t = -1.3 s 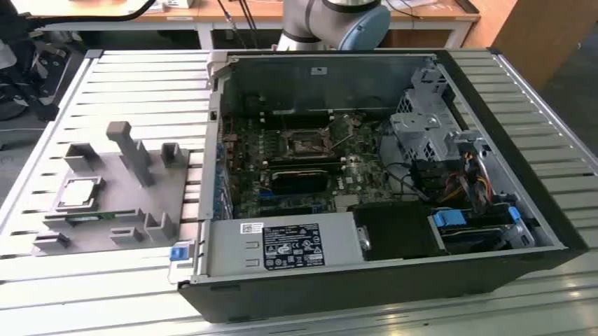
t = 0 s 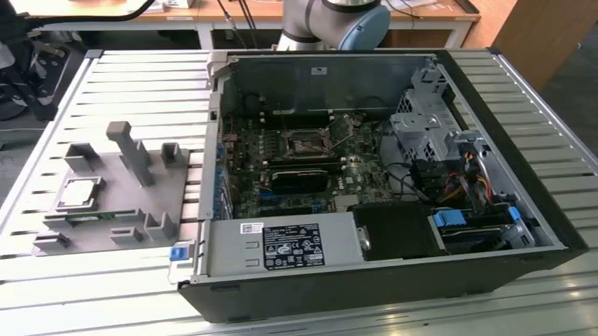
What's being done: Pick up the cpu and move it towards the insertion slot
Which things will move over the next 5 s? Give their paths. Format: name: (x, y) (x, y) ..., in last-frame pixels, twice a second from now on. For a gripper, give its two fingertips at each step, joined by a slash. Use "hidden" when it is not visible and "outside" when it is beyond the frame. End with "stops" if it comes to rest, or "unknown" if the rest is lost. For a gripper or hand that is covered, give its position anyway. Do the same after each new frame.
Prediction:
gripper: (53, 115)/(53, 115) (48, 116)/(48, 116) (42, 116)/(41, 116) (34, 118)/(34, 118) (26, 120)/(26, 120) (23, 123)/(22, 123) (22, 125)/(22, 125) (25, 129)/(25, 129) (29, 133)/(28, 133) (31, 135)/(31, 135) (33, 138)/(33, 138)

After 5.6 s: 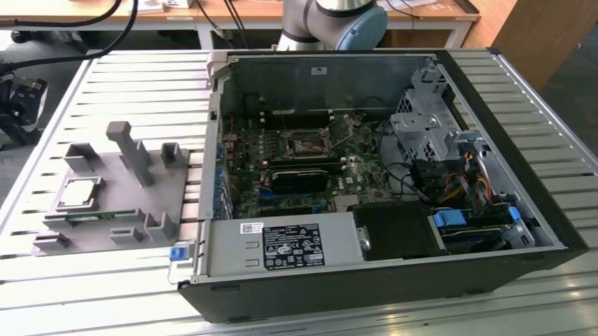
gripper: (41, 140)/(30, 141) (50, 142)/(24, 143) (58, 143)/(19, 145) (63, 146)/(18, 148) (65, 148)/(21, 151) (67, 151)/(23, 153) (69, 153)/(26, 155) (71, 155)/(28, 158) (73, 157)/(30, 160) (74, 159)/(32, 162) (76, 162)/(34, 164)

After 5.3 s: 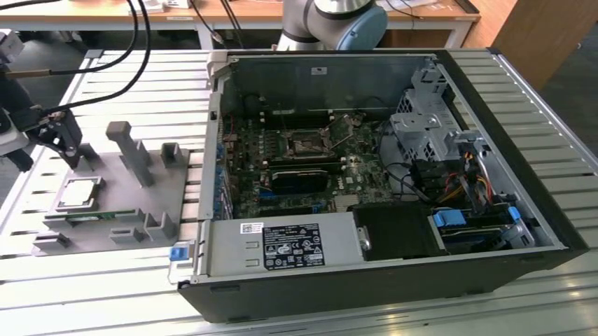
gripper: (77, 163)/(35, 165) (80, 164)/(34, 167) (82, 166)/(36, 169) (83, 168)/(38, 171) (85, 170)/(40, 173) (87, 172)/(42, 175) (88, 174)/(44, 177) (89, 176)/(46, 179) (90, 177)/(47, 180) (92, 179)/(49, 182) (94, 181)/(52, 184)

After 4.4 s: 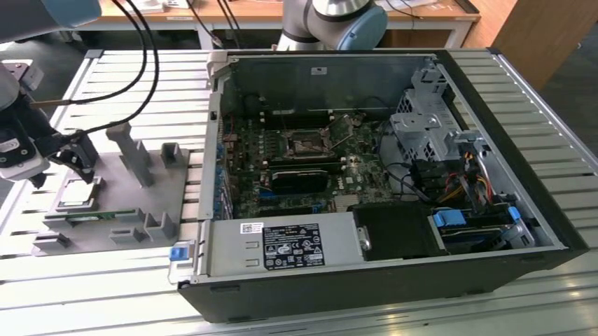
gripper: (92, 179)/(49, 182) (94, 181)/(51, 184) (95, 182)/(53, 185) (96, 183)/(54, 187) (97, 184)/(55, 188) (98, 186)/(57, 189) (99, 187)/(58, 190) (100, 188)/(59, 191) (99, 189)/(63, 192) stops

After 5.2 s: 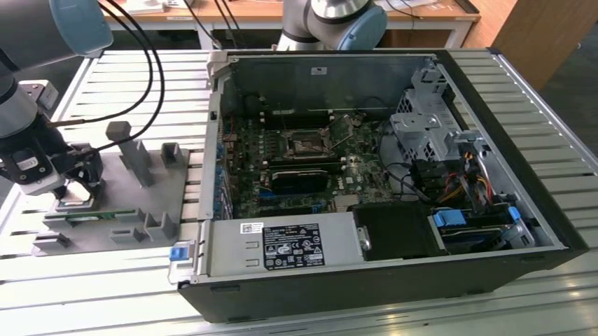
silver square CPU: (78, 192) (78, 192) (77, 191) (75, 189) (72, 186) (70, 185) (68, 183) (66, 182) (64, 180) (63, 178) (61, 176)
gripper: (97, 191)/(67, 193) (96, 191)/(69, 193) (95, 190)/(69, 192) (94, 188)/(66, 190) (92, 186)/(65, 188) (91, 185)/(63, 187) (89, 183)/(61, 185) (88, 182)/(60, 184) (87, 182)/(59, 184) stops

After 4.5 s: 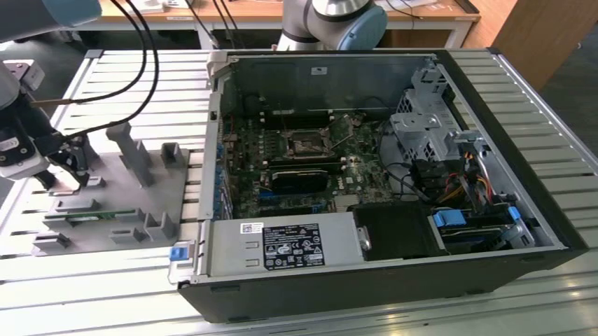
silver square CPU: (63, 178) (61, 176) (59, 175) (57, 173) (55, 171) (53, 169) (51, 167) (49, 165) (47, 163) (44, 161) (42, 159)
gripper: (86, 180)/(57, 182) (84, 179)/(56, 181) (83, 177)/(54, 179) (81, 175)/(52, 177) (79, 173)/(50, 175) (77, 171)/(47, 173) (75, 168)/(45, 170) (73, 166)/(42, 168) (71, 163)/(40, 165) (68, 161)/(37, 163) (66, 158)/(34, 160)

